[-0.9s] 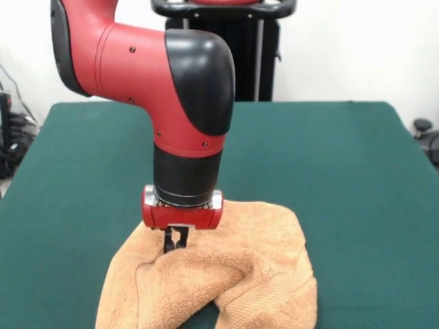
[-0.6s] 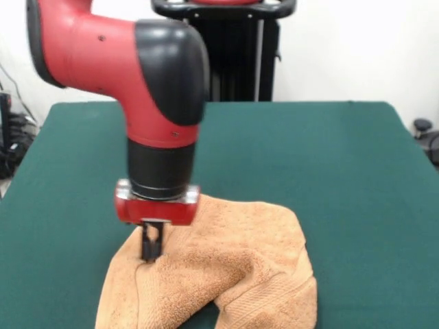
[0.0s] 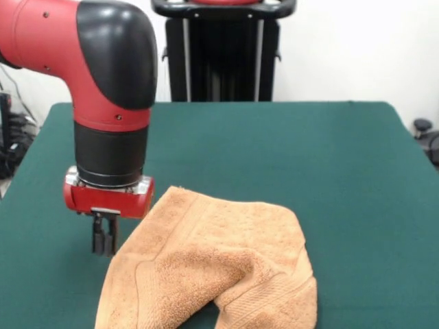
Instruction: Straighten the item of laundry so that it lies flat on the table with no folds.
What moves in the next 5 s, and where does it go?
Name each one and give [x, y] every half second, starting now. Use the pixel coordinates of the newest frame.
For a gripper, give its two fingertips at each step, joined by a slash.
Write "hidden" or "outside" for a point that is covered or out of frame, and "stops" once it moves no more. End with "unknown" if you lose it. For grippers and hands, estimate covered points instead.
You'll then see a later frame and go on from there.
gripper: [109, 257]/[109, 257] [120, 257]/[120, 257] [114, 255]/[114, 255] [116, 256]/[116, 256] [123, 255]/[123, 255] [150, 248]/[150, 248] [164, 248]/[164, 248] stops

